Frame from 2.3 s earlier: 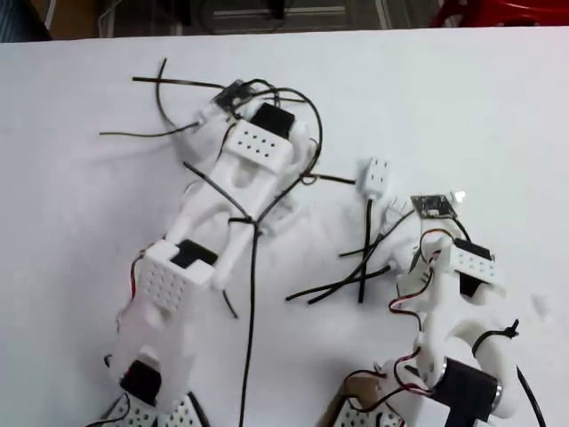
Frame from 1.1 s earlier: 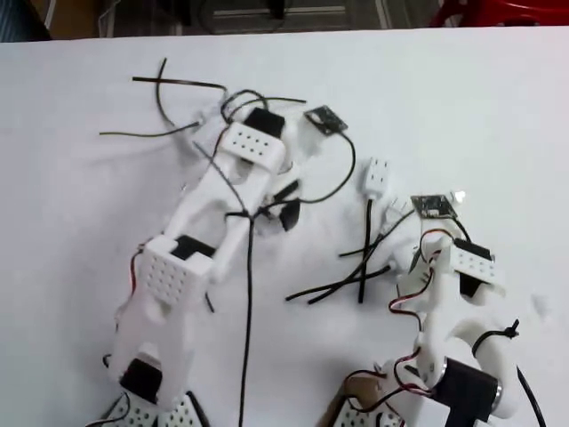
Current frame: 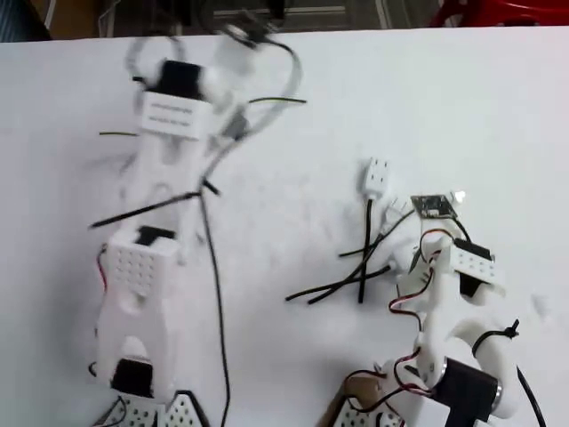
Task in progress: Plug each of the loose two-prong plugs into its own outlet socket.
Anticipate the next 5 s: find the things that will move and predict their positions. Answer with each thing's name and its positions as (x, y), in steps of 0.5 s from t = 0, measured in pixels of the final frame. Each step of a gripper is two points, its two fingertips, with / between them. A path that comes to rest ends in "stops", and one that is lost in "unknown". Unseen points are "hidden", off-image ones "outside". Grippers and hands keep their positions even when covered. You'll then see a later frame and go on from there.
left gripper: (216, 139)/(234, 140) (193, 128)/(215, 128) (171, 117)/(196, 116) (147, 105)/(176, 101) (117, 86)/(152, 77) (117, 112)/(153, 107) (145, 175)/(179, 172) (180, 240)/(210, 236) (183, 247)/(212, 241) stops
right gripper: (400, 283)/(413, 260) (400, 283)/(413, 260) (400, 283)/(413, 260) (400, 283)/(413, 260) (400, 283)/(413, 260) (403, 279)/(415, 255) (405, 272)/(415, 249) (405, 266)/(413, 242) (391, 268)/(397, 238) (385, 258)/(389, 222) (392, 254)/(399, 238)

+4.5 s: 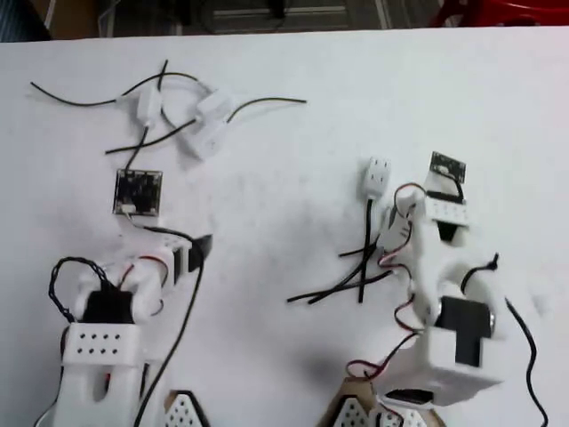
white outlet socket with black cord: (407, 255) (409, 254) (365, 247) (321, 240) (277, 233) (295, 234) (302, 235) stops
left gripper: (183, 246)/(212, 238) (181, 246)/(211, 238) (153, 242)/(186, 231) (124, 238)/(161, 223) (96, 235)/(137, 215) (97, 235)/(139, 215) (108, 235)/(152, 216) (124, 235)/(172, 218) stops
right gripper: (385, 258)/(389, 222) (392, 254)/(399, 238) (349, 250)/(352, 233) (306, 246)/(305, 229) (262, 243)/(258, 225) (274, 215)/(263, 181) (329, 201)/(320, 163) (412, 196)/(411, 163) (424, 200)/(426, 173) (438, 199)/(439, 178) (448, 199)/(449, 180)

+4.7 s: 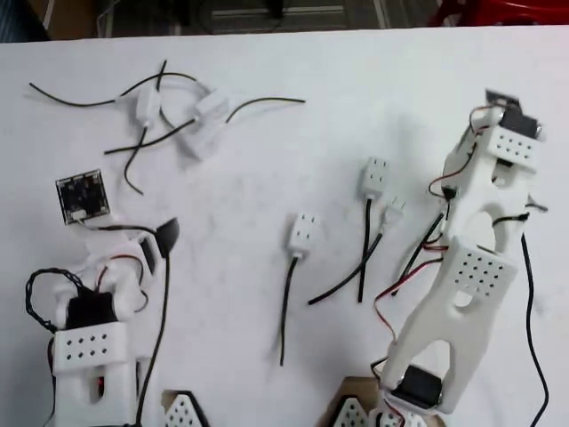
white two-prong plug with black cord: (452, 196) (453, 197) (455, 199) (449, 171) (354, 140) (210, 174) (180, 197) (181, 191) stops
left gripper: (127, 235)/(176, 219) (127, 235)/(176, 219) (127, 235)/(176, 219) (126, 235)/(175, 218) (96, 237)/(143, 215) (47, 243)/(91, 213) (56, 238)/(101, 213) (139, 233)/(179, 222) (153, 200)/(188, 202) (150, 188)/(185, 191) (160, 187)/(198, 194)
right gripper: (447, 197)/(448, 178) (449, 200)/(449, 181) (450, 202)/(451, 183) (443, 176)/(443, 157) (347, 144)/(343, 126) (203, 176)/(194, 163) (180, 201)/(163, 199) (271, 133)/(262, 105) (346, 180)/(338, 149) (341, 195)/(334, 165) (339, 204)/(332, 174)

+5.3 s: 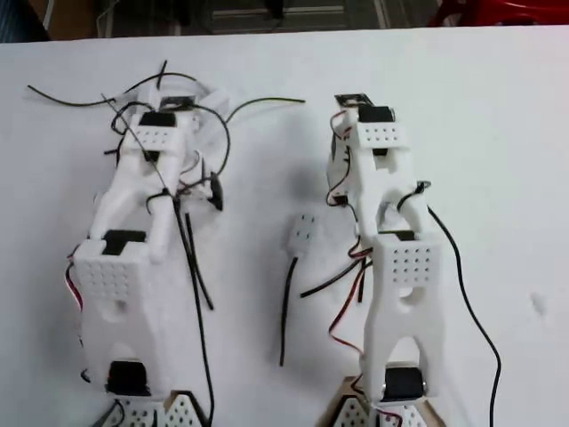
white two-prong plug with black cord: (184, 191) (201, 189) (218, 186) (214, 179) (217, 178) (217, 165) (219, 136) (204, 114) (203, 106) (213, 118) (217, 156)
left gripper: (179, 197)/(220, 209) (194, 195)/(224, 203) (210, 192)/(227, 197) (206, 183)/(226, 187) (209, 180)/(229, 184) (211, 164)/(227, 168) (213, 134)/(230, 137) (199, 108)/(219, 108) (193, 105)/(221, 105) (199, 123)/(236, 126) (204, 156)/(244, 161)
right gripper: (339, 204)/(332, 174) (339, 204)/(332, 174) (339, 204)/(332, 174) (339, 204)/(332, 174) (339, 204)/(332, 174) (339, 204)/(332, 174) (339, 204)/(332, 174) (339, 204)/(332, 174) (339, 204)/(332, 174) (340, 193)/(333, 164) (342, 167)/(338, 139)

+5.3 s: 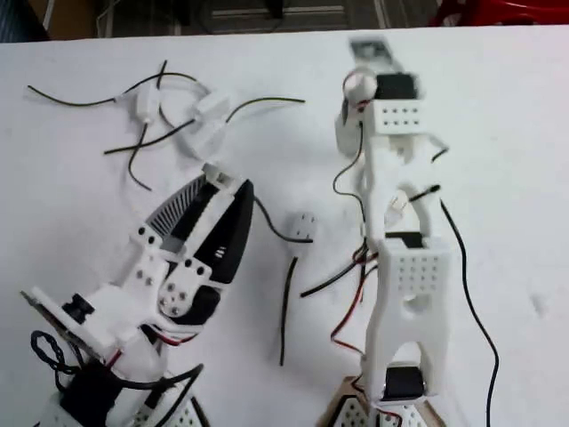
white two-prong plug with black cord: (220, 178) (227, 184) hidden hidden hidden (234, 182) (235, 181) (239, 175) (253, 157) (274, 182) (308, 201)
left gripper: (206, 175)/(249, 181) (212, 181)/(253, 187) (212, 181)/(253, 187) (215, 178)/(253, 186) (218, 176)/(252, 186) (221, 174)/(252, 185) (222, 174)/(252, 186) (226, 169)/(255, 180) (241, 152)/(268, 160) (266, 180)/(291, 186) (304, 206)/(326, 216)
right gripper: (344, 151)/(340, 125) (252, 71)/(265, 44) (146, 140)/(157, 128) (183, 126)/(195, 115) (221, 112)/(232, 101) (259, 98)/(269, 88) (301, 113)/(314, 99) (349, 131)/(364, 114) (406, 172)/(420, 157) (414, 262)/(418, 239) (397, 290)/(401, 270)

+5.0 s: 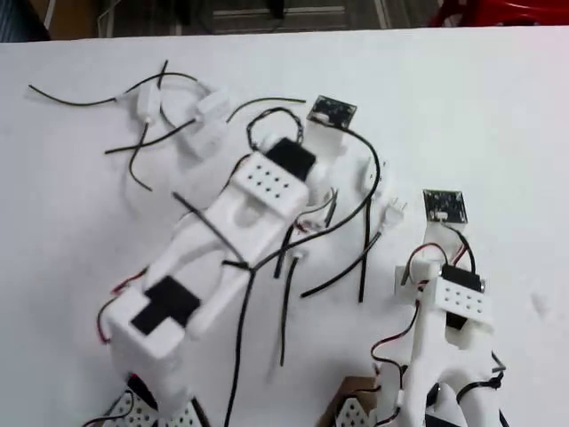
white outlet socket with black cord: (302, 235) (302, 235) (302, 235) (302, 235) (302, 235) (304, 236) (304, 236) (304, 237) (304, 237) (296, 235) (277, 227)
white two-prong plug with black cord: (308, 201) (315, 196) (317, 198) (314, 197) (316, 199) (318, 204) (318, 206) (313, 210) (305, 216) (292, 216) (274, 209)
left gripper: (304, 206)/(326, 216) (309, 204)/(327, 213) (310, 206)/(328, 214) (307, 205)/(325, 213) (308, 206)/(326, 214) (310, 210)/(328, 218) (310, 212)/(327, 220) (305, 214)/(327, 224) (298, 217)/(327, 230) (286, 217)/(316, 231) (268, 211)/(292, 222)

